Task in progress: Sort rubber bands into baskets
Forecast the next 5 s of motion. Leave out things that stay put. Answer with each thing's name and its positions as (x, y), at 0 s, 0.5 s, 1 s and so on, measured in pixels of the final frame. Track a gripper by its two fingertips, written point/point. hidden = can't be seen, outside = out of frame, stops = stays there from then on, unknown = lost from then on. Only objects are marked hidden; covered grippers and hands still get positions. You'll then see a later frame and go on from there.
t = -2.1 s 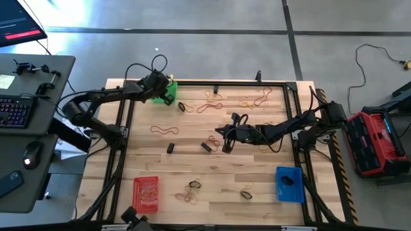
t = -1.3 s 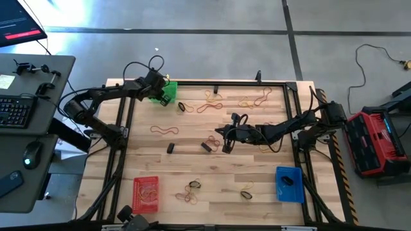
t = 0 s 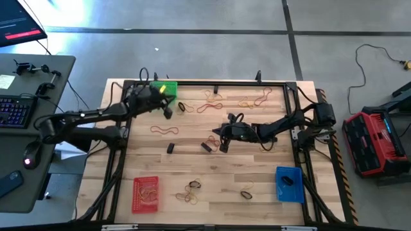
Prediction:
robot's left gripper: (177, 97)/(177, 97) (184, 118)/(184, 118) (184, 122)/(184, 122) (186, 127)/(186, 127) (187, 130)/(187, 130) (188, 130)/(188, 130) (182, 118)/(182, 118) (166, 92)/(166, 92) (162, 92)/(163, 93) (164, 90)/(166, 92) (163, 92)/(165, 95)
robot's right gripper: (212, 131)/(212, 131) (215, 131)/(215, 131) (236, 133)/(236, 133) (254, 133)/(254, 132) (262, 133)/(264, 128) (262, 128)/(265, 124) (248, 126)/(251, 122) (238, 121)/(241, 116) (238, 121)/(241, 116) (238, 124)/(240, 119) (237, 127)/(239, 122)

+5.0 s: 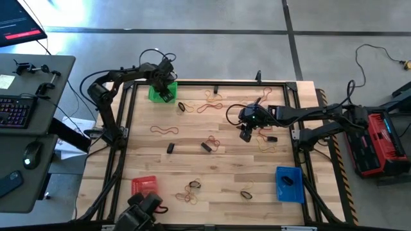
robot's left gripper: (163, 92)/(165, 95) (162, 93)/(164, 96) (162, 94)/(164, 97) (163, 96)/(164, 97) (163, 91)/(163, 91) (160, 79)/(160, 79) (152, 92)/(152, 92) (154, 116)/(154, 116) (153, 148)/(153, 148) (144, 169)/(144, 169) (144, 179)/(144, 179)
robot's right gripper: (237, 127)/(239, 122) (237, 127)/(239, 122) (237, 127)/(239, 122) (237, 127)/(239, 122) (237, 127)/(239, 122) (236, 127)/(238, 122) (234, 124)/(236, 120) (224, 124)/(224, 123) (222, 131)/(222, 131) stops

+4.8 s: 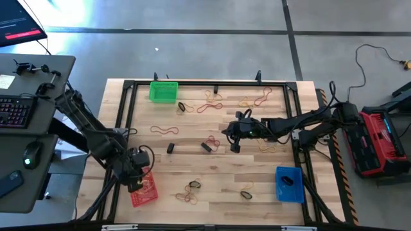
robot's left gripper: (145, 176)/(145, 176) (144, 180)/(144, 181) (146, 177)/(147, 179) (149, 173)/(149, 173) (156, 177)/(156, 177) (154, 179)/(154, 179) (165, 166)/(165, 166) (181, 157)/(181, 157) (188, 151)/(188, 151) (189, 149)/(189, 149) (189, 144)/(189, 144)
robot's right gripper: (222, 132)/(222, 132) (222, 132)/(222, 132) (222, 132)/(222, 132) (222, 132)/(222, 132) (222, 133)/(222, 133) (223, 131)/(223, 131) (238, 126)/(238, 125) (261, 132)/(261, 131) (261, 129)/(262, 127) stops

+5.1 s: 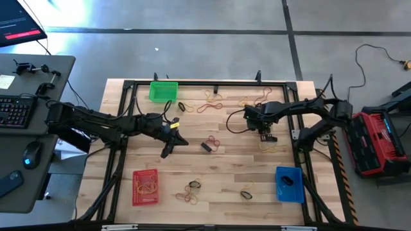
red rubber band: (265, 131) (261, 130) (242, 126) (224, 124) (219, 127) (218, 127) (218, 128) (218, 128) (215, 126) (211, 123) (201, 114)
robot's left gripper: (189, 144)/(189, 144) (190, 142)/(190, 142) (191, 134)/(191, 135) (200, 128)/(201, 134) (214, 130)/(215, 139) (215, 128)/(217, 137) (215, 127)/(217, 135) (218, 129)/(219, 134) (217, 126)/(217, 127) (210, 119)/(210, 119) (187, 97)/(187, 97)
robot's right gripper: (262, 130)/(261, 124) (260, 126)/(260, 126) (237, 117)/(237, 117) (223, 118)/(223, 118) (222, 122)/(222, 122) (222, 122)/(222, 122) (222, 122)/(222, 122) (221, 122)/(221, 122) (221, 122)/(221, 122) (220, 125)/(222, 120) (221, 127)/(224, 120)

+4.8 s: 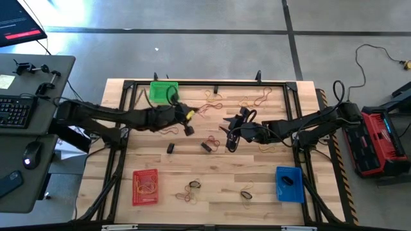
red rubber band: (201, 114) hidden hidden hidden hidden hidden (171, 94) stops
robot's left gripper: (198, 107)/(198, 107) (174, 86)/(174, 86) (165, 84)/(165, 84) (163, 87)/(164, 87) (161, 87)/(162, 88) (167, 89)/(167, 89) (175, 102)/(175, 102) (179, 112)/(179, 112) (182, 118)/(182, 118) (183, 127)/(183, 127) (180, 155)/(180, 155)
robot's right gripper: (220, 127)/(223, 120) (221, 127)/(224, 120) (220, 128)/(223, 121) (220, 128)/(223, 121) (220, 128)/(223, 121) (221, 129)/(224, 124) (215, 132)/(215, 132) (212, 138)/(212, 138) stops

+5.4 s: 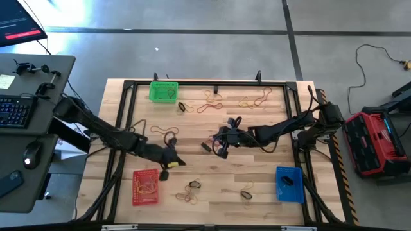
black rubber band: (195, 185) (195, 185) (195, 185) (196, 184) (194, 182) (189, 180) (177, 181) (180, 180) (198, 167) (208, 158) (211, 156)
robot's left gripper: (186, 165)/(186, 165) (190, 176)/(189, 179) (190, 183)/(190, 187) (192, 181)/(192, 185) (192, 183)/(192, 183) (186, 178)/(186, 178) (173, 174)/(173, 174) (177, 186)/(177, 186) (199, 162)/(199, 162) (206, 151)/(206, 151) (206, 151)/(206, 151)
robot's right gripper: (213, 137)/(213, 136) (214, 136)/(214, 136) (214, 136)/(214, 136) (214, 137)/(214, 136) (214, 137)/(214, 137) (215, 137)/(215, 137) (214, 141)/(214, 141) (214, 147)/(214, 147) (212, 162)/(212, 157) (212, 163)/(215, 152) (211, 158)/(214, 150)

